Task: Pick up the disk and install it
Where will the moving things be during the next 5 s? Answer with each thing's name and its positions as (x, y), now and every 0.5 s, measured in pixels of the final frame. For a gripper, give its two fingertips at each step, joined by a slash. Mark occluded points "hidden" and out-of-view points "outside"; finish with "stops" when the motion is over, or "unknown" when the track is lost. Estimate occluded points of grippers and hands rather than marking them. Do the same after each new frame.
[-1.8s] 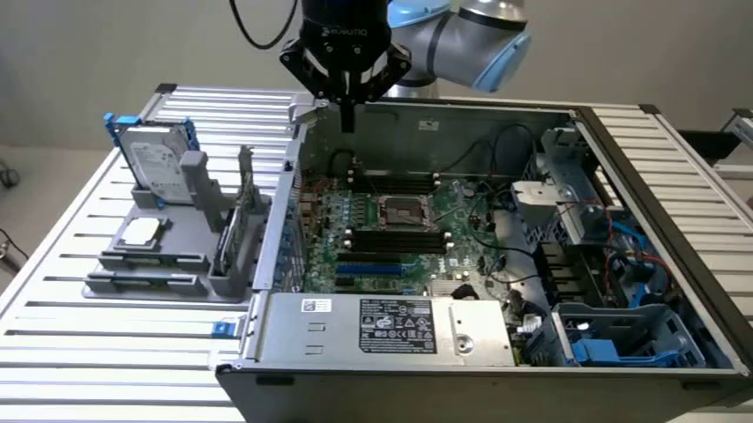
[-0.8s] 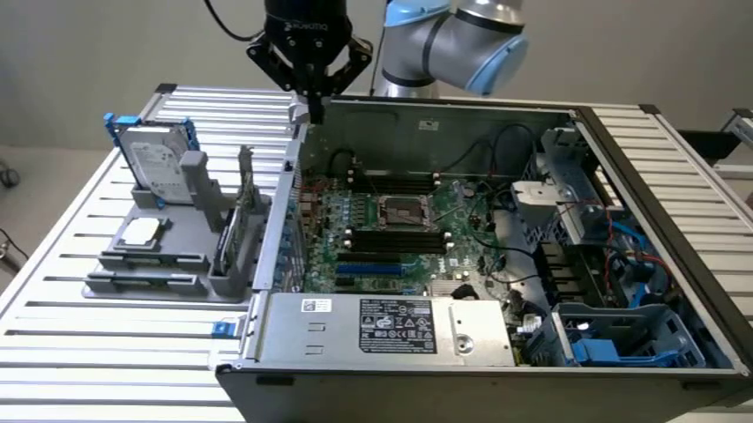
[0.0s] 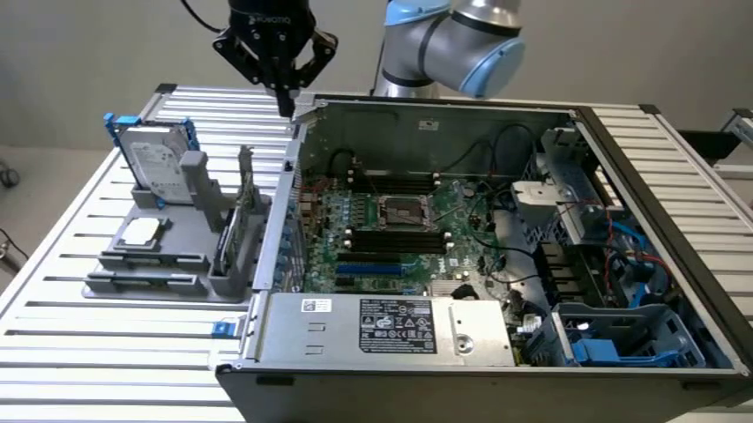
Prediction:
gripper: (293, 120)/(292, 120) (274, 117)/(274, 117) (256, 114)/(256, 114) (238, 111)/(238, 111) (221, 107)/(221, 107) (204, 105)/(203, 105) (187, 102)/(186, 102) (170, 101)/(170, 101) (153, 99)/(153, 99) (138, 97)/(137, 97) (125, 94)/(124, 94)

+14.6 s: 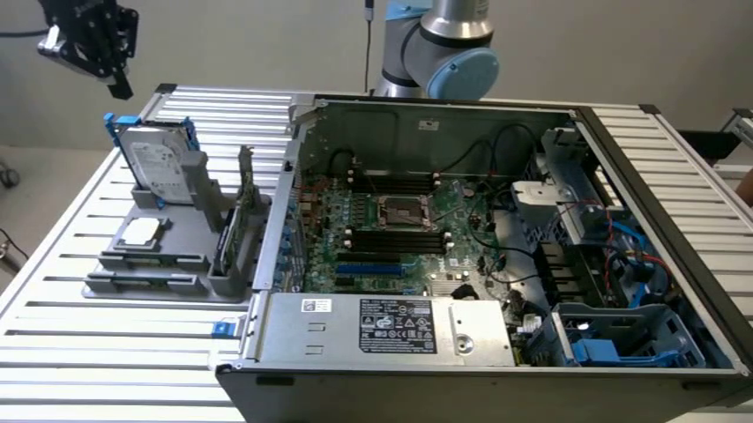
gripper: (127, 102)/(127, 103) (127, 103)/(127, 103) (127, 103)/(127, 104) (129, 101)/(125, 105) (132, 97)/(122, 110) (135, 100)/(122, 117) (135, 106)/(123, 123) (135, 112)/(122, 128) (137, 115)/(123, 135) (139, 120)/(126, 140) (141, 125)/(128, 145)

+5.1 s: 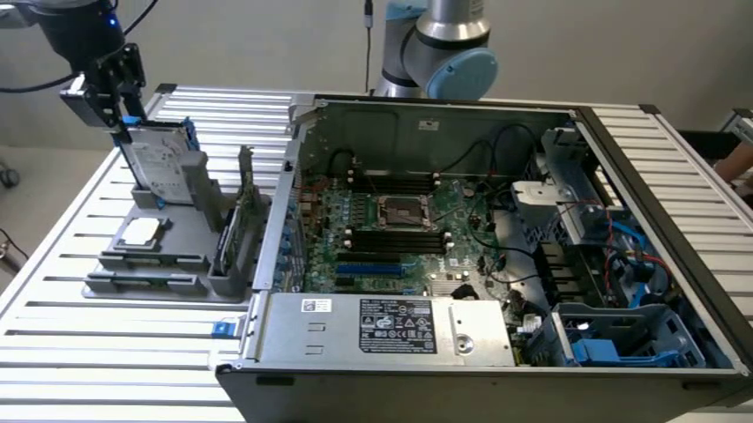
gripper: (142, 126)/(129, 146) (143, 131)/(130, 151) (144, 135)/(132, 155) (145, 135)/(133, 155) (145, 137)/(134, 157) (145, 140)/(134, 159) stops

